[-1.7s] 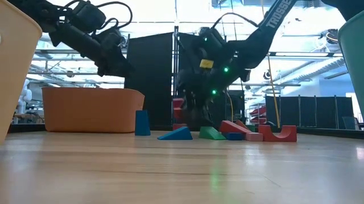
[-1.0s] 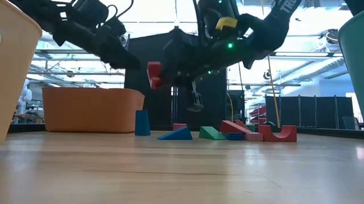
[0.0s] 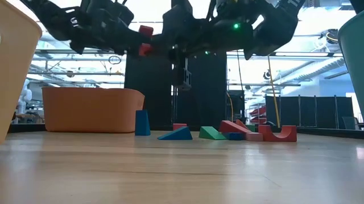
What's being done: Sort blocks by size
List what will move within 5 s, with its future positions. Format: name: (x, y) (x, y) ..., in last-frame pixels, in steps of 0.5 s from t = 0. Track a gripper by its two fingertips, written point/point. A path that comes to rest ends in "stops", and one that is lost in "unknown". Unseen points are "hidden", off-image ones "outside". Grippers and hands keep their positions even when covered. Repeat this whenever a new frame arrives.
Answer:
red arch block: (146, 41) (145, 37) (144, 34) (146, 38) (141, 55) (126, 74) (111, 92) hidden hidden hidden hidden
red arch block: (278, 134) (278, 134) (278, 134) (278, 134) (278, 134) (278, 134) (278, 134) (278, 134) (278, 134) (276, 134) (236, 99)
robot's left gripper: (158, 47)/(150, 39) (159, 36)/(148, 29) (157, 33)/(150, 28) (160, 42)/(156, 37) (150, 64)/(150, 60) (131, 81)/(133, 78) (112, 97)/(116, 95) (111, 98)/(118, 95) (110, 97)/(119, 94) (115, 92)/(123, 89) (119, 72)/(124, 69)
robot's right gripper: (148, 51)/(148, 48) (145, 43)/(145, 40) (145, 44)/(146, 41) (155, 50)/(158, 41) (174, 55)/(178, 45) (199, 74)/(202, 69) (248, 103)/(248, 103) (258, 101)/(253, 105) (268, 136)/(260, 134) (266, 137)/(262, 136) (237, 106)/(234, 107)

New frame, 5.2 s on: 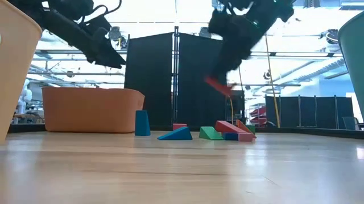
red arch block: (220, 85) (186, 52) (172, 34) (156, 28) (155, 24) (154, 21) (153, 21) (153, 22) (148, 31) (135, 50) (124, 69)
robot's left gripper: (122, 67)/(125, 63) (132, 50)/(129, 47) (140, 24)/(131, 25) (153, 19)/(149, 26) (152, 30)/(151, 24) (154, 26)/(151, 18) (158, 33)/(156, 24) (160, 29)/(159, 23) (155, 36)/(155, 33) (136, 61)/(138, 60) (118, 82)/(122, 82)
robot's right gripper: (213, 80)/(213, 83) (177, 42)/(179, 46) (165, 17)/(166, 24) (152, 15)/(152, 22) (149, 12)/(150, 16) (149, 4)/(150, 8) (149, 8)/(151, 11) (150, 7)/(151, 11) (158, 17)/(163, 23) (179, 55)/(184, 57) (177, 52)/(182, 54)

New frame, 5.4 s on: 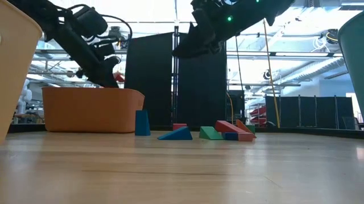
red arch block: (115, 83) (115, 93) hidden hidden hidden hidden hidden hidden hidden hidden hidden
green arch block: (246, 129) (246, 129) (246, 129) (246, 129) (246, 129) (246, 129) (240, 127) (219, 114) (193, 86) (176, 69) (167, 70)
orange triangular block: (243, 130) (243, 130) (243, 130) (243, 130) (243, 130) (245, 130) (252, 131) (257, 131) stops
robot's left gripper: (113, 89)/(117, 89) (112, 97)/(116, 97) (109, 98)/(116, 98) (116, 93)/(123, 92) (117, 93)/(124, 92) (118, 93)/(125, 92) (118, 93)/(125, 91) (125, 91)/(131, 87) (133, 83)/(138, 78) (146, 65)/(148, 59) (152, 73)/(156, 69)
robot's right gripper: (173, 54)/(178, 57) (182, 66)/(185, 66) (195, 82)/(197, 81) (226, 108)/(226, 106) (242, 116)/(243, 113) (247, 130)/(251, 127) (247, 132)/(248, 131) (223, 120)/(223, 119) (197, 84)/(198, 83) (183, 66)/(184, 65) (170, 75)/(171, 74)

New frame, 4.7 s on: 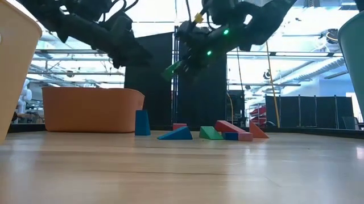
green arch block: (172, 70) (165, 70) (157, 70) (157, 68) (157, 66) (146, 66) (130, 68) (118, 83) hidden hidden hidden
red rectangular block: (245, 137) (245, 137) (245, 137) (245, 137) (245, 137) (245, 137) (245, 137) (245, 137) (245, 137) (234, 137) (233, 136)
red wedge block: (229, 128) (229, 128) (229, 128) (229, 128) (229, 128) (229, 128) (229, 128) (229, 128) (229, 128) (218, 127) (215, 127)
dark blue rectangular block: (230, 136) (230, 136) (230, 136) (230, 136) (230, 136) (230, 136) (230, 136) (230, 136) (230, 136) (218, 136) (215, 136)
green wedge block: (210, 134) (210, 134) (210, 134) (210, 134) (210, 134) (210, 134) (210, 134) (210, 134) (210, 134) (202, 133) (200, 133)
robot's left gripper: (150, 64)/(152, 58) (151, 76)/(155, 73) (152, 73)/(158, 68) (154, 71)/(158, 66) (155, 68)/(158, 65) (147, 64)/(150, 61) (125, 71)/(128, 70) (114, 83)/(119, 82) (110, 86)/(117, 84) (111, 85)/(119, 83) (113, 83)/(120, 81)
robot's right gripper: (179, 69)/(180, 68) (168, 74)/(169, 72) (165, 67)/(166, 66) (164, 65)/(165, 63) (164, 63)/(168, 58) (176, 59)/(181, 51) (201, 67)/(204, 65) (225, 96)/(226, 97) (244, 111)/(245, 113) (240, 133)/(241, 133) (248, 130)/(245, 130)

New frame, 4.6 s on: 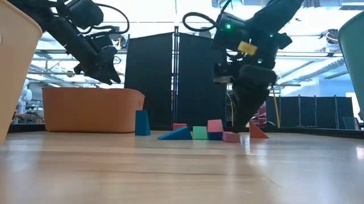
red rectangular block: (231, 137) (233, 136) (236, 135) (232, 134) (233, 133) (239, 119) (265, 66) (280, 33) hidden hidden hidden
robot's left gripper: (112, 84)/(120, 82) (113, 83)/(121, 82) (113, 84)/(121, 82) (113, 84)/(121, 82) (112, 85)/(120, 83) (113, 85)/(120, 82) (113, 85)/(120, 82) (117, 81)/(124, 78) (117, 80)/(125, 77) (124, 73)/(131, 68) (124, 73)/(131, 68)
robot's right gripper: (236, 131)/(236, 132) (245, 124)/(241, 124) (251, 131)/(237, 127) (240, 124)/(226, 119) (240, 140)/(226, 136) (236, 129)/(232, 128) (249, 67)/(247, 67) (313, 20)/(309, 23) outside outside outside

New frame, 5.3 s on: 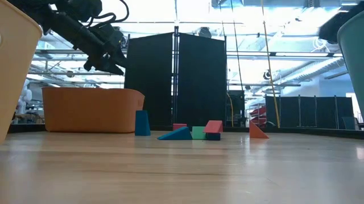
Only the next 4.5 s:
red wedge block: (213, 127) (213, 127) (213, 127) (204, 129) (200, 131) (203, 132) stops
dark blue rectangular block: (213, 136) (213, 136) (213, 136) (213, 136) (214, 136) (216, 136) (238, 136) (244, 136) stops
green wedge block: (198, 133) (198, 133) (198, 133) (187, 133) (180, 133) stops
robot's right gripper: outside (282, 57)/(278, 59) (225, 106)/(225, 105) (207, 123)/(207, 122) (207, 118)/(211, 118) (208, 124)/(216, 124) (238, 132)/(241, 129) (248, 122)/(256, 118) (234, 123)/(248, 123) (240, 129)/(255, 128)

